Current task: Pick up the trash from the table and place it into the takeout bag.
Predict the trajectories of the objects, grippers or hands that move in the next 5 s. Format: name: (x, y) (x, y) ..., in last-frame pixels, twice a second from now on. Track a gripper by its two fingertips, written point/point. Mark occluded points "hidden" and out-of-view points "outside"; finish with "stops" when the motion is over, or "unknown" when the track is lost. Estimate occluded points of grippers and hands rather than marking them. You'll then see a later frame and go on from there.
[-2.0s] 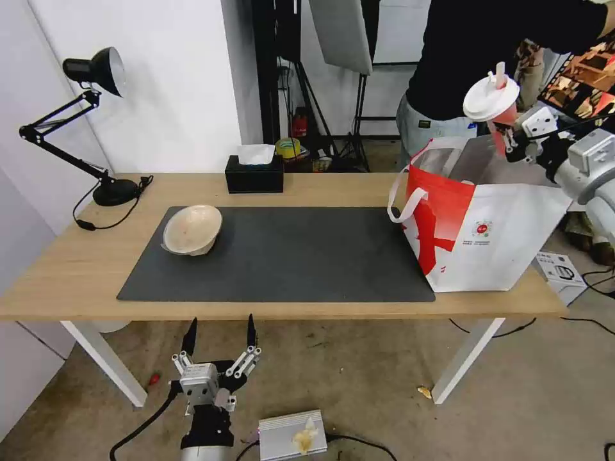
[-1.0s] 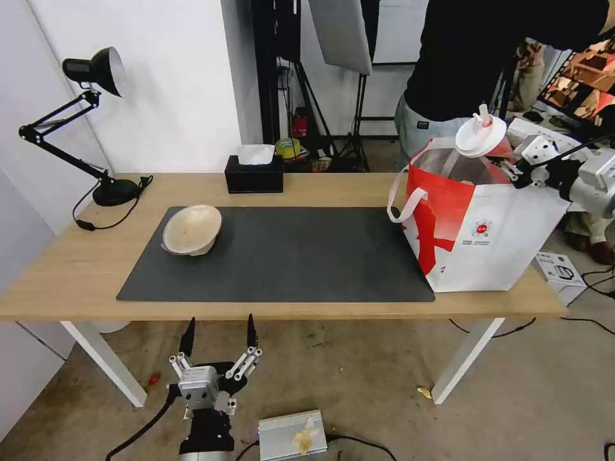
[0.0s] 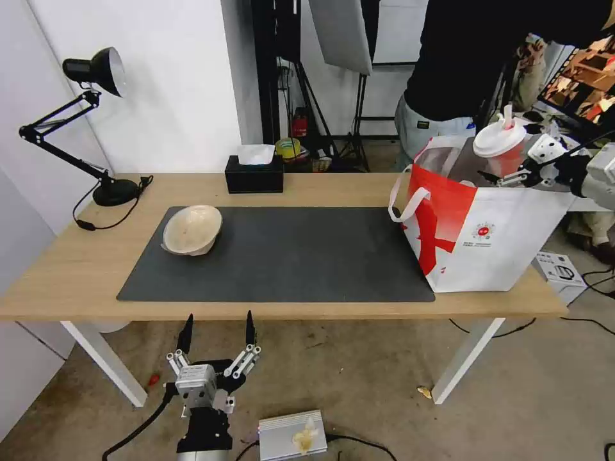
red paper cup with white lid and straw: (501, 151) (488, 165) (479, 176) hidden hidden hidden hidden hidden hidden hidden hidden
robot's left gripper: (190, 320)/(250, 315) (190, 318)/(249, 313) (192, 318)/(251, 313) (192, 317)/(250, 312) (190, 316)/(249, 311) (189, 315)/(247, 310) (184, 313)/(243, 307) (179, 312)/(239, 305) (180, 311)/(240, 304) stops
robot's right gripper: (516, 128)/(480, 171) (512, 128)/(479, 172) (513, 124)/(484, 171) (510, 123)/(481, 171) (513, 115)/(479, 161) (528, 83)/(469, 114) (537, 110)/(467, 120) (501, 186)/(438, 186) (506, 247)/(440, 243) (520, 266)/(447, 261) (505, 289)/(437, 285)

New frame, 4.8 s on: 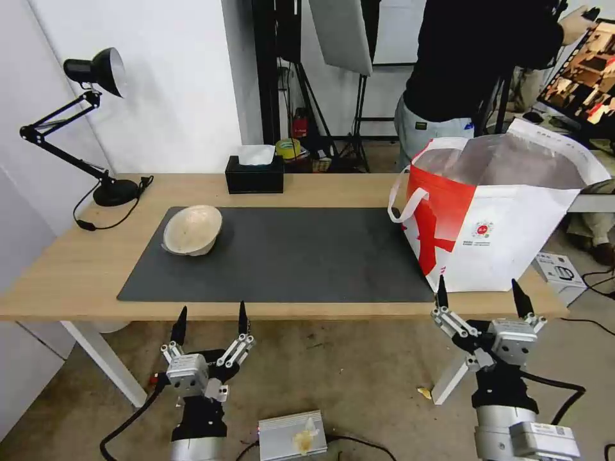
robot's left gripper: (184, 312)/(243, 305) (185, 313)/(243, 306) (185, 313)/(243, 305) (185, 313)/(242, 305) (183, 312)/(241, 304) (168, 308)/(223, 293) (148, 317)/(187, 286) (160, 305)/(180, 269) (157, 287)/(174, 250) (156, 277)/(173, 240) (171, 270)/(186, 233)
robot's right gripper: (513, 282)/(443, 277) (492, 299)/(426, 297) (482, 312)/(419, 309) stops

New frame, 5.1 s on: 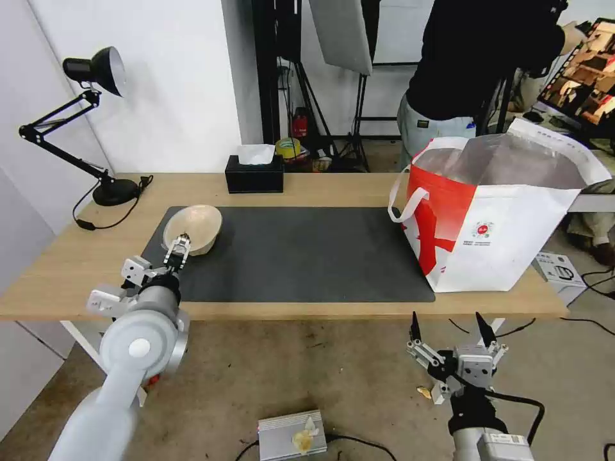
beige paper bowl: (192, 230) (192, 230) (192, 230) (192, 230) (195, 228) (202, 223) (213, 212) (224, 199) (267, 164) (317, 123) (367, 106)
robot's left gripper: (171, 270)/(186, 234) (177, 263)/(192, 228) (184, 258)/(198, 223) (184, 255)/(201, 222) (184, 255)/(201, 225) (190, 243)/(196, 233) (193, 239)/(193, 239) (208, 217)/(208, 217) (245, 178)/(245, 178) (296, 141)/(296, 141) (344, 122)/(344, 122)

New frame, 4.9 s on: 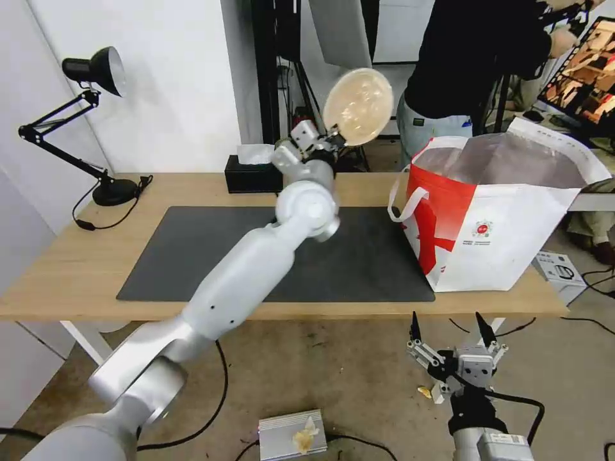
beige paper bowl: (357, 108) (406, 99) (454, 110) (462, 141) (452, 150) (455, 148) hidden hidden hidden hidden hidden
robot's left gripper: (337, 125)/(337, 125) (386, 115)/(386, 115) (425, 126)/(425, 126) (433, 152)/(433, 152) (421, 158)/(422, 158) (423, 150)/(428, 151) (411, 123)/(445, 127) (376, 100)/(424, 103) (317, 117)/(361, 123) (262, 139)/(308, 141) (225, 187)/(273, 188)

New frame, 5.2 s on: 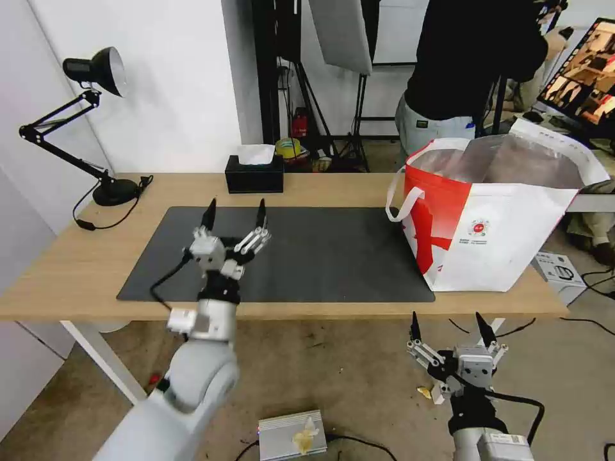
robot's left gripper: (213, 203)/(263, 203) (154, 242)/(212, 238) (136, 278)/(199, 273) (157, 306)/(216, 302) (168, 319)/(225, 314) (169, 327)/(226, 322) stops

